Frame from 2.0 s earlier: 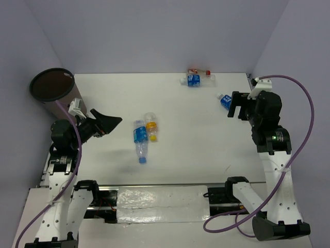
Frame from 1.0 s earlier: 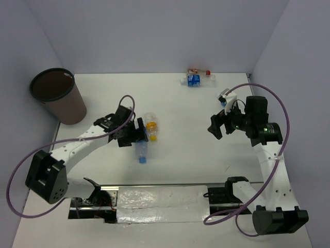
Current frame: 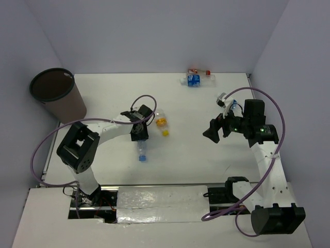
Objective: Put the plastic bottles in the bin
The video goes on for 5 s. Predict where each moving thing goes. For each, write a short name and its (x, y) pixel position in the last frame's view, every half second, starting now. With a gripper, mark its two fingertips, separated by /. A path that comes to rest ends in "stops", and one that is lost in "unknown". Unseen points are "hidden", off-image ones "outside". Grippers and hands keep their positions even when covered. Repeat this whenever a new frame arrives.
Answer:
blue-capped water bottle: (141, 139) (103, 77) (57, 67) (46, 80) hidden hidden (65, 89) stops
white-capped bottle with blue label: (230, 106) (230, 106) (233, 106) (234, 106) (234, 106) (231, 106) (231, 106) (230, 107) (214, 105) (188, 102) (179, 109)
yellow-capped bottle with orange label: (161, 122) (174, 120) (168, 121) (159, 123) (159, 123) (166, 121) (171, 120) (170, 120) (166, 121) (163, 122) (168, 121)
robot's left gripper: (138, 140)/(144, 139) (101, 80)/(108, 75) (39, 57)/(46, 51) (30, 71)/(47, 61) (37, 59)/(56, 47) (120, 78)/(135, 72) (142, 132)/(154, 127) (147, 135)/(158, 128) (157, 127)/(165, 119) (180, 111)/(187, 105) (181, 109)/(188, 104)
robot's right gripper: (203, 133)/(214, 121) (201, 132)/(210, 119) (199, 130)/(206, 117) (198, 132)/(205, 119) (198, 126)/(207, 116) (225, 99)/(241, 92) (232, 107)/(244, 100) (230, 117)/(240, 111) (224, 117)/(231, 112) (189, 119)/(192, 115) (181, 125)/(183, 122)

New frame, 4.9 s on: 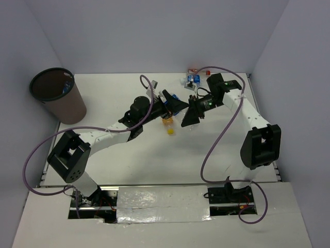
white-capped bottle with blue label: (180, 110) (167, 107) (91, 70) (46, 73) (58, 83) (62, 87) hidden (62, 88) stops
robot's left gripper: (181, 110)/(188, 104) (172, 107)/(180, 104) (75, 64)/(86, 55) (26, 74)/(38, 62) (27, 76)/(44, 63) (48, 70)/(64, 58) (101, 99)/(113, 91) (123, 123)/(131, 115) (133, 128)/(140, 120) (145, 127)/(153, 120) (151, 122)/(158, 117)
robot's right gripper: (182, 125)/(183, 121) (181, 126)/(183, 120) (185, 122)/(190, 112) (184, 117)/(190, 107) (183, 115)/(191, 107) (171, 113)/(184, 110) (158, 125)/(170, 122) (157, 126)/(168, 121) (162, 131)/(170, 126) (162, 128)/(165, 121) (163, 135)/(165, 129)

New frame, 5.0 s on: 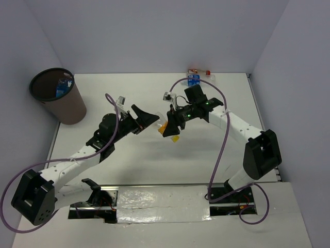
yellow-capped bottle with orange label: (166, 127) (163, 129) (144, 117) (72, 85) (42, 78) hidden hidden hidden hidden hidden hidden
white-capped bottle with blue label: (198, 81) (198, 81) (198, 81) (198, 81) (198, 81) (198, 81) (198, 81) (198, 81) (197, 83) (197, 89) (183, 101)
robot's left gripper: (151, 122)/(158, 117) (156, 123)/(163, 118) (134, 108)/(144, 104) (54, 80)/(64, 67) (25, 80)/(32, 64) (32, 91)/(43, 74) (51, 94)/(62, 78) (94, 107)/(105, 98) (109, 122)/(119, 112) (124, 122)/(135, 113) (140, 113)/(153, 108)
robot's right gripper: (163, 135)/(165, 129) (160, 137)/(162, 131) (163, 137)/(167, 124) (171, 114)/(179, 103) (176, 117)/(182, 107) (181, 104)/(190, 95) (195, 80)/(206, 70) (201, 90)/(206, 77) (202, 86)/(205, 72) (202, 91)/(204, 80) (189, 109)/(193, 100)

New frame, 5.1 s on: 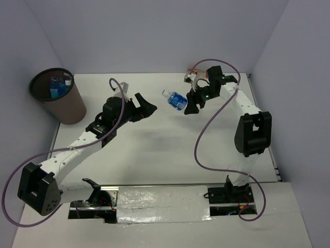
white-capped bottle with blue label: (181, 103) (169, 114) (166, 111) (143, 103) (71, 79) (42, 70) (44, 79) (48, 87) hidden (48, 87) (48, 87)
robot's left gripper: (143, 111)/(156, 107) (153, 106)/(165, 104) (158, 106)/(168, 104) (154, 107)/(163, 106) (67, 71)/(79, 64) (26, 71)/(37, 59) (28, 81)/(42, 66) (25, 75)/(36, 57) (63, 84)/(72, 68) (90, 97)/(99, 84) (92, 103)/(101, 91)
robot's right gripper: (184, 113)/(188, 106) (171, 123)/(173, 121) (165, 119)/(167, 117) (166, 123)/(168, 120) (172, 123)/(177, 116) (176, 121)/(181, 114) (179, 122)/(184, 115) (182, 110)/(189, 103) (195, 70)/(205, 58) (197, 85)/(200, 71) (193, 79)/(196, 66)

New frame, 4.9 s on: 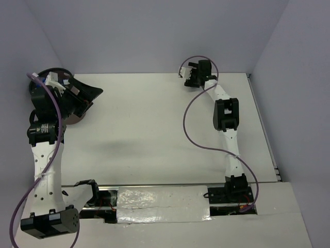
red-capped clear bottle: (199, 74) (199, 75) (200, 82) (197, 86) (187, 93) (179, 95) (175, 94) (157, 92) (76, 62) (51, 63) (58, 80)
robot's left gripper: (92, 102)/(101, 89) (95, 105)/(103, 92) (104, 104)/(112, 93) (123, 109)/(133, 100) (152, 111)/(164, 107) (167, 106)/(179, 105) (176, 103)/(186, 103) (174, 106)/(180, 105) (86, 74)/(93, 69) (55, 73)/(62, 66) (53, 83)/(66, 72)
robot's right gripper: (193, 82)/(196, 68) (194, 77)/(196, 68) (194, 83)/(197, 76) (193, 89)/(196, 83) (183, 91)/(186, 88) (178, 88)/(178, 88) (176, 86)/(174, 87) (175, 88)/(173, 88) (175, 90)/(181, 81) (180, 97)/(187, 87) (185, 95)/(192, 86)

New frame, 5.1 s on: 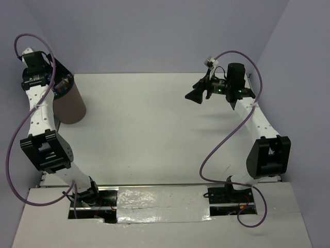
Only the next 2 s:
robot's left gripper: (52, 84)/(65, 72) (57, 80)/(71, 67) (105, 99)/(116, 96) (109, 103)/(120, 104) (108, 105)/(119, 107)
robot's right gripper: (185, 96)/(192, 87) (190, 89)/(199, 81) (206, 84)/(220, 77) (215, 96)/(234, 91) (216, 100)/(235, 96)

